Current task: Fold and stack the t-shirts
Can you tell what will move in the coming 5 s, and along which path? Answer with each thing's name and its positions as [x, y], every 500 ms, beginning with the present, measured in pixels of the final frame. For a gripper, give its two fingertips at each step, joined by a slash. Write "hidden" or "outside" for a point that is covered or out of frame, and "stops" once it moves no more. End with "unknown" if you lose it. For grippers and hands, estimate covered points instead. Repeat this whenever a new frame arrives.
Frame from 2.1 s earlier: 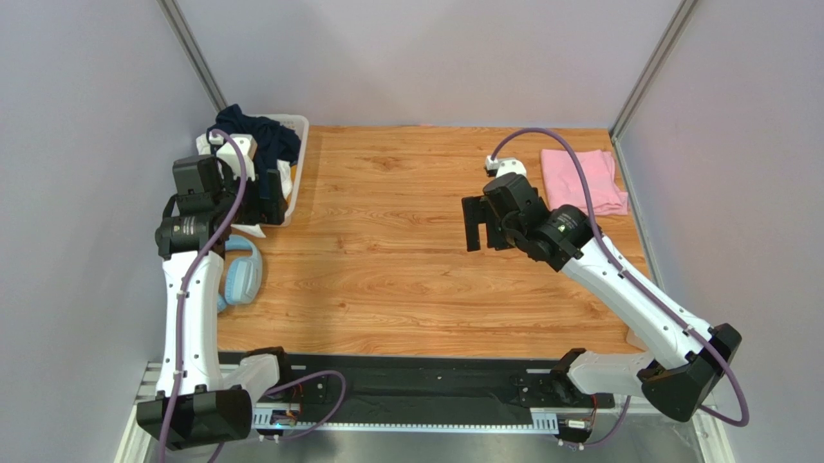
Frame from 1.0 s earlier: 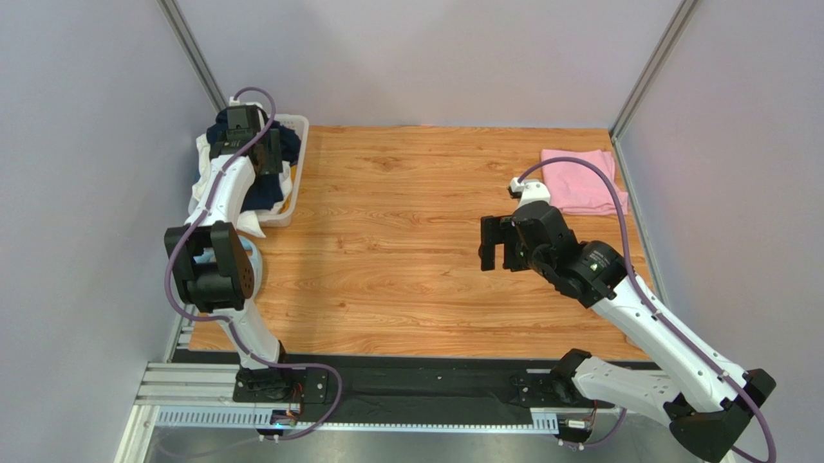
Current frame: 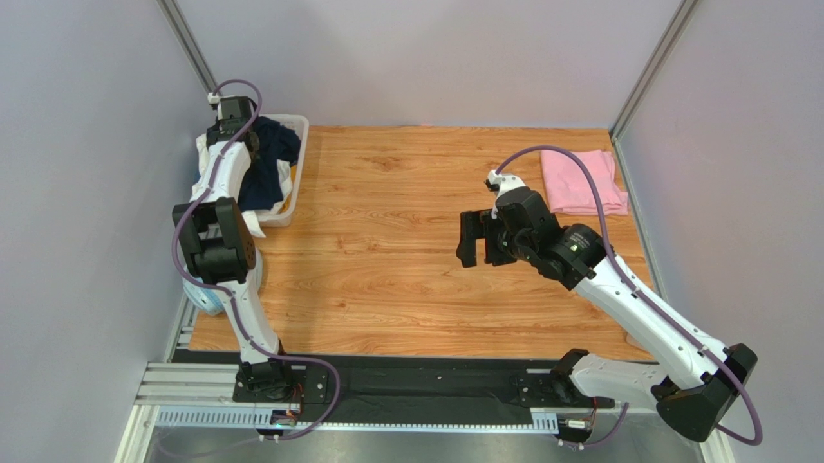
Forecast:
navy blue t-shirt: [260, 161] [274, 168] [341, 201] [375, 278] [390, 258] [400, 253] [402, 233] [418, 250] [436, 216] [417, 250] [411, 291]
robot's left gripper: [235, 162]/[235, 162] [297, 156]/[297, 156] [282, 116]/[282, 116] [363, 204]/[363, 204] [405, 186]/[405, 186] [419, 161]/[419, 161] [422, 159]/[422, 159] [455, 151]/[455, 151] [436, 93]/[436, 93] [413, 130]/[413, 130] [408, 269]/[408, 269]
robot's right gripper: [458, 254]/[496, 247] [453, 259]/[488, 252] [463, 265]/[495, 257] [492, 253]/[522, 247] [483, 266]/[509, 255] [443, 282]/[467, 265] [448, 271]/[473, 255] [456, 274]/[478, 258] [451, 285]/[478, 270] [461, 269]/[492, 257] [462, 223]/[490, 221]

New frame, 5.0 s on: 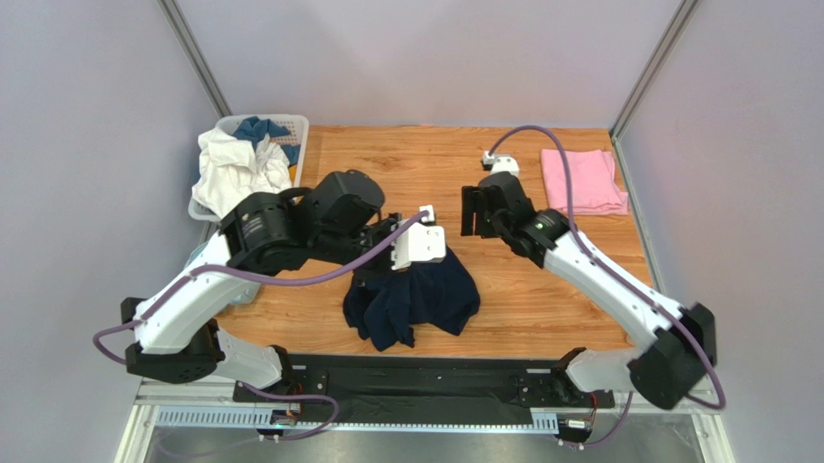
navy blue t-shirt: [411, 291] [413, 288] [411, 306] [411, 311] [411, 313] [414, 305] [443, 247] [444, 224] stops
robot's left gripper: [405, 266]/[405, 266] [403, 297]/[403, 297] [397, 249]/[396, 297] [357, 255]/[373, 286] [329, 216]/[353, 228] [312, 195]/[336, 202] [316, 199]/[338, 208] [357, 225]/[375, 237] [373, 207]/[391, 218] [380, 232]/[394, 243] [346, 237]/[362, 248]
robot's right gripper: [464, 222]/[493, 220] [429, 213]/[455, 208] [418, 224]/[442, 220] [397, 229]/[418, 222] [375, 255]/[391, 244] [380, 273]/[380, 273] [466, 183]/[466, 183] [478, 212]/[478, 212] stops

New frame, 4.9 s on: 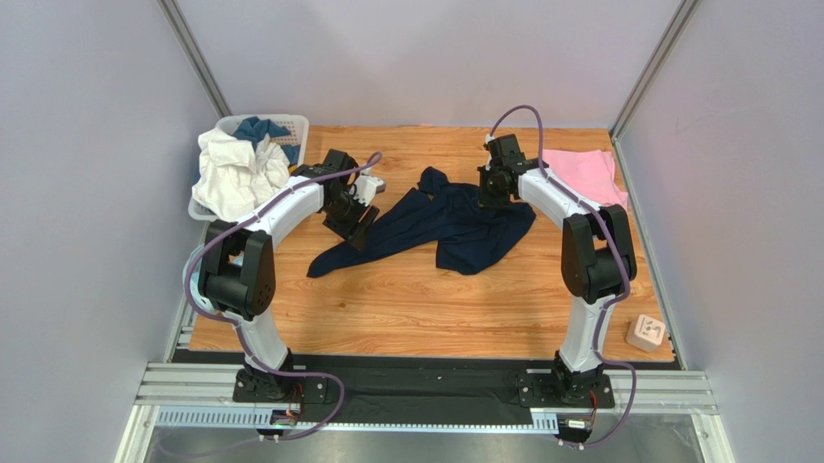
navy blue t-shirt: [443, 224] [443, 224] [443, 224] [443, 224] [437, 218] [424, 208] [412, 207] [442, 236] [415, 225] [402, 274] [406, 274]
robot's left gripper: [346, 237]/[362, 248] [366, 215]/[381, 225] [385, 212]/[400, 223] [396, 201]/[411, 210] [404, 209]/[404, 209] [367, 155]/[367, 155] [319, 167]/[319, 167] [354, 158]/[354, 158] [342, 182]/[342, 182] [343, 209]/[343, 209] [346, 206]/[346, 206]
robot's right gripper: [479, 208]/[479, 208] [479, 208]/[479, 208] [477, 209]/[477, 209] [475, 212]/[475, 212] [475, 213]/[475, 213] [489, 179]/[489, 179] [548, 163]/[548, 163] [525, 164]/[525, 164] [520, 167]/[520, 167] [510, 271]/[519, 273] [495, 293]/[500, 294]

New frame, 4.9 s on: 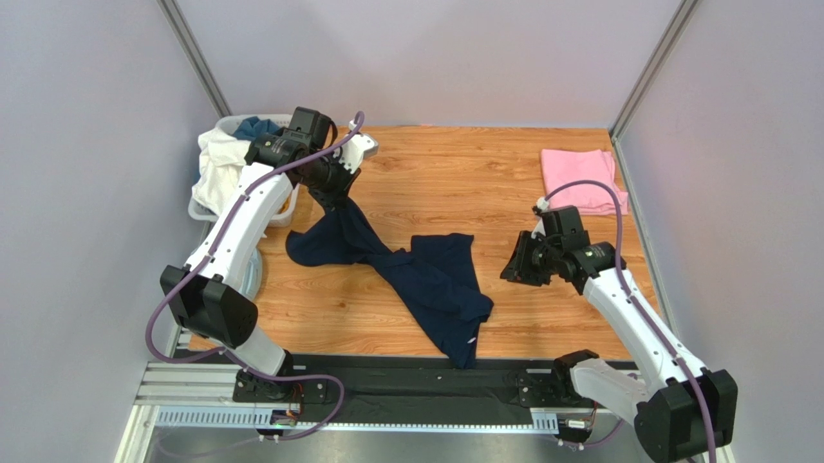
navy blue t-shirt: [406, 274] [406, 274] [406, 274] [405, 274] [408, 258] [410, 250] [411, 250] [411, 250] [425, 238] [423, 213] [421, 237]
robot's left gripper: [346, 206]/[346, 206] [348, 207]/[348, 207] [349, 207]/[349, 207] [349, 206]/[349, 206] [336, 195]/[354, 211] [334, 243]/[347, 259] [313, 279]/[324, 296] [315, 276]/[326, 291] [320, 273]/[320, 273] [307, 170]/[307, 170] [243, 157]/[243, 157]
robot's right gripper: [501, 277]/[506, 278] [466, 306]/[477, 307] [473, 309]/[489, 313] [475, 312]/[481, 314] [484, 267]/[484, 267] [502, 238]/[502, 238] [499, 236]/[499, 236] [498, 236]/[498, 236] [499, 234]/[499, 234] [535, 185]/[535, 185] [596, 211]/[596, 211]

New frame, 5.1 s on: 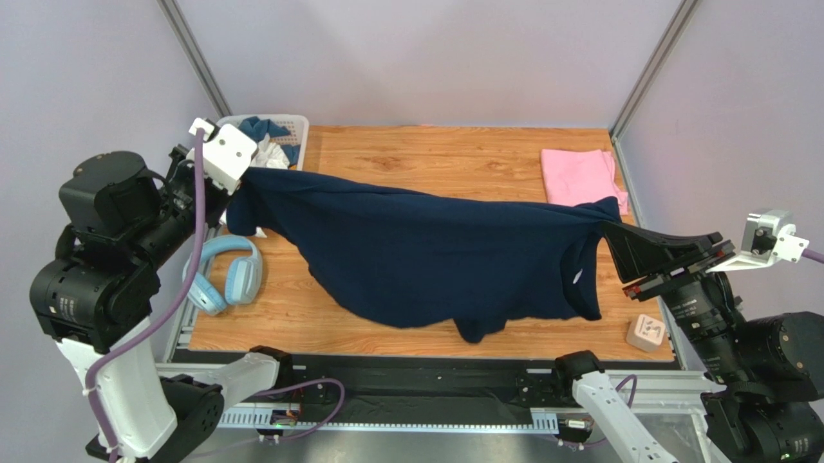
navy blue t-shirt: [425, 253] [427, 283] [422, 254] [422, 253] [422, 253] [422, 254] [423, 260] [425, 270] stops
robot's left gripper: [235, 166]/[235, 166] [308, 184]/[308, 184] [311, 154]/[331, 180] [326, 188]/[346, 219] [324, 228]/[342, 255] [317, 217]/[337, 241] [313, 237]/[332, 261] [317, 265]/[335, 289] [316, 172]/[340, 192] [316, 214]/[338, 232] [321, 244]/[344, 261]
robot's right gripper: [606, 216]/[606, 216] [544, 196]/[544, 196] [514, 209]/[546, 222] [489, 204]/[521, 217] [471, 275]/[503, 286] [467, 285]/[499, 295] [473, 302]/[507, 312] [479, 281]/[515, 291] [468, 181]/[494, 192] [465, 195]/[483, 203] [477, 188]/[487, 195]

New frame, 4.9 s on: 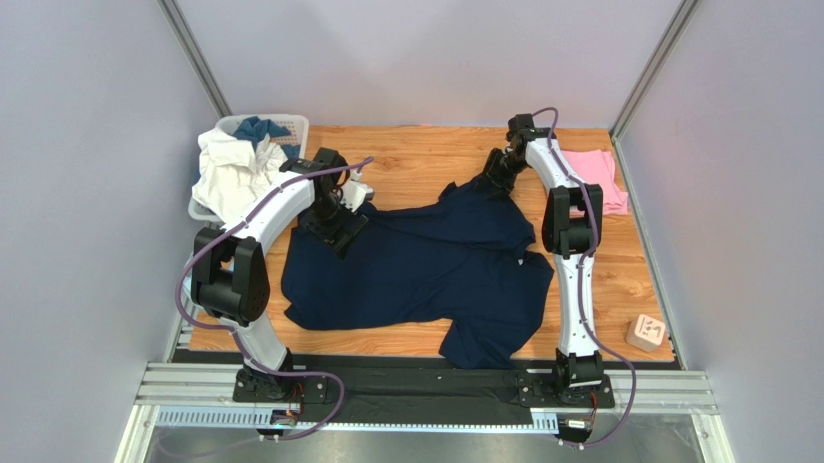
navy blue t-shirt: [425, 270] [429, 257] [430, 255] [430, 255] [430, 255] [430, 254] [429, 252] [429, 251] [425, 248] stops
robot's left gripper: [321, 241]/[344, 258] [317, 259]/[339, 276] [322, 211]/[345, 228] [331, 191]/[354, 205] [325, 193]/[348, 206] [324, 195]/[347, 207] [322, 190]/[346, 202] [321, 189]/[345, 201] [317, 185]/[341, 196] [316, 172]/[341, 183] [320, 170]/[345, 180]
robot's right gripper: [477, 191]/[487, 198] [494, 163]/[501, 170] [499, 156]/[506, 165] [492, 141]/[501, 149] [471, 254]/[480, 260] [475, 266]/[483, 271] [482, 281]/[491, 286] [483, 307]/[491, 310] [488, 319]/[496, 323] [493, 325]/[502, 328] [493, 324]/[501, 327]

